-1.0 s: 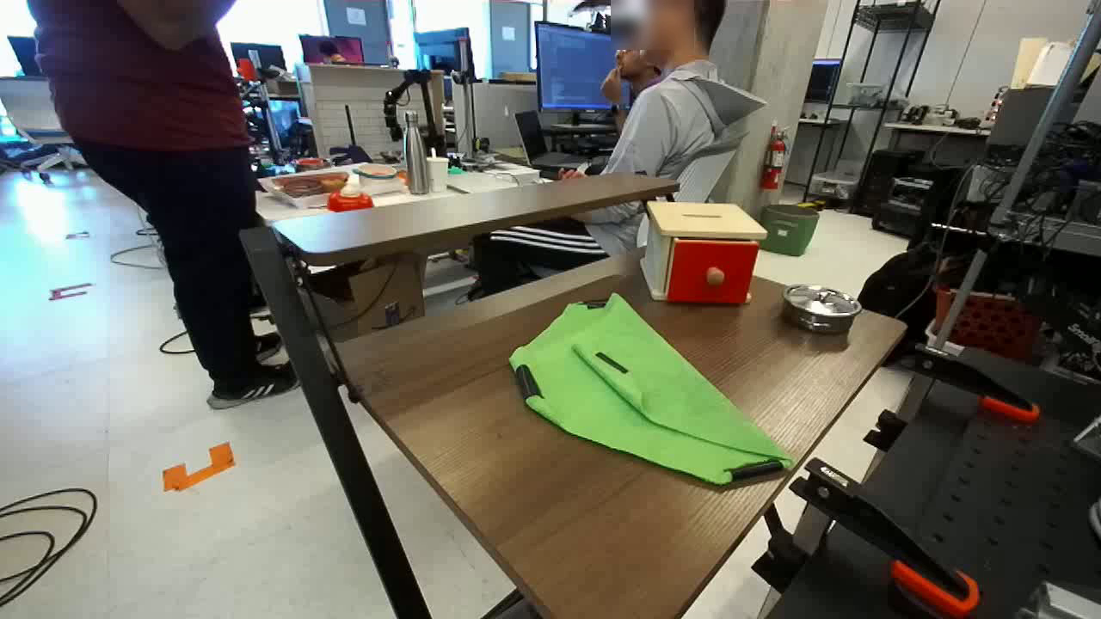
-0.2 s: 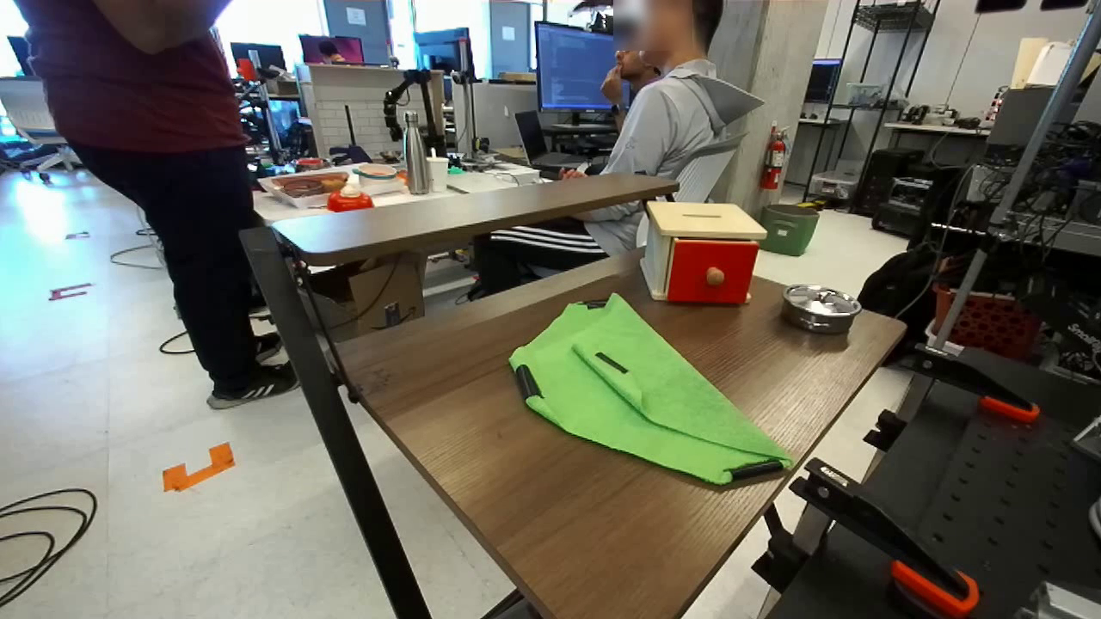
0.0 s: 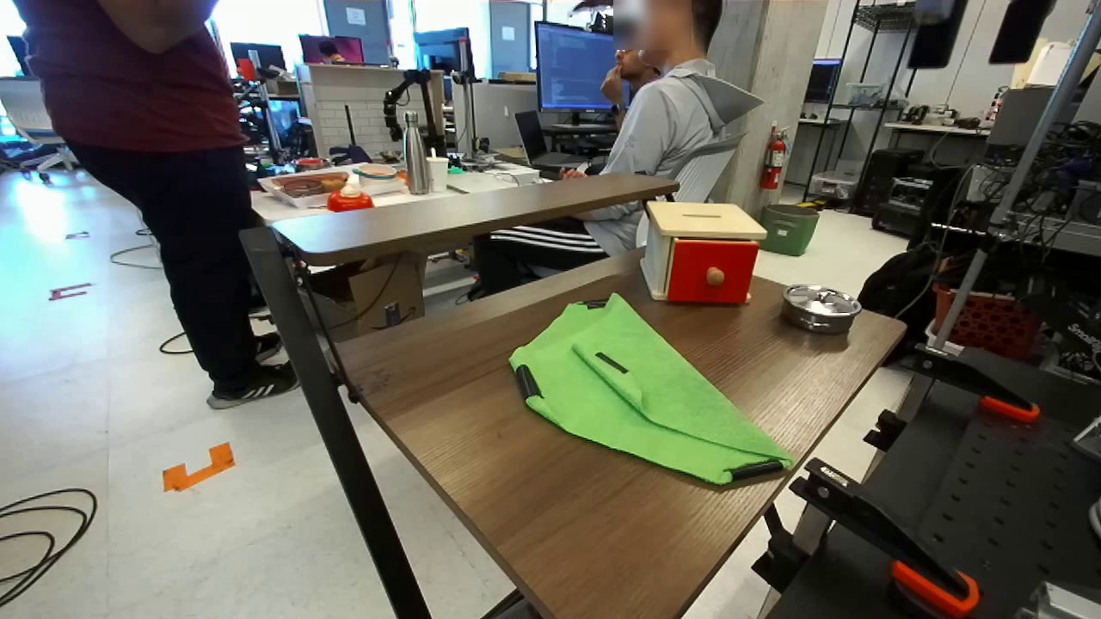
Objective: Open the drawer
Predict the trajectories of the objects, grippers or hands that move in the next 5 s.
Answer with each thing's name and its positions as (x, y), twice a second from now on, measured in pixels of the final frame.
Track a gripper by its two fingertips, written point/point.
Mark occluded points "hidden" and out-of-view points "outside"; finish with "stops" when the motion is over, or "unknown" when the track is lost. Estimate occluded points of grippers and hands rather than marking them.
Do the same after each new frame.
gripper: (1007, 63)/(932, 69) (901, 169)/(819, 177) (841, 203)/(766, 209) (802, 232)/(732, 236) (778, 259)/(712, 263) (755, 270)/(693, 272) (749, 271)/(688, 272) (743, 279)/(691, 280) (724, 286)/(706, 287) stops

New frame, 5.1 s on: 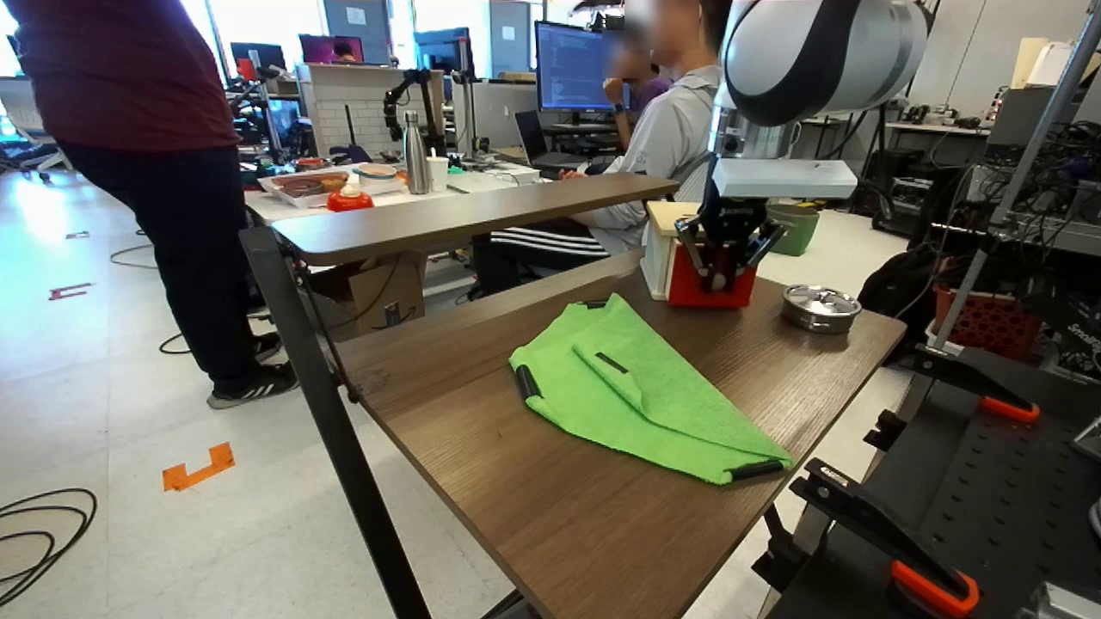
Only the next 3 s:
gripper: (725, 291)/(707, 292) (729, 295)/(711, 296) (732, 299)/(714, 300) (735, 302)/(717, 303) (737, 305)/(719, 306) (750, 331)/(714, 334) (775, 349)/(706, 357)

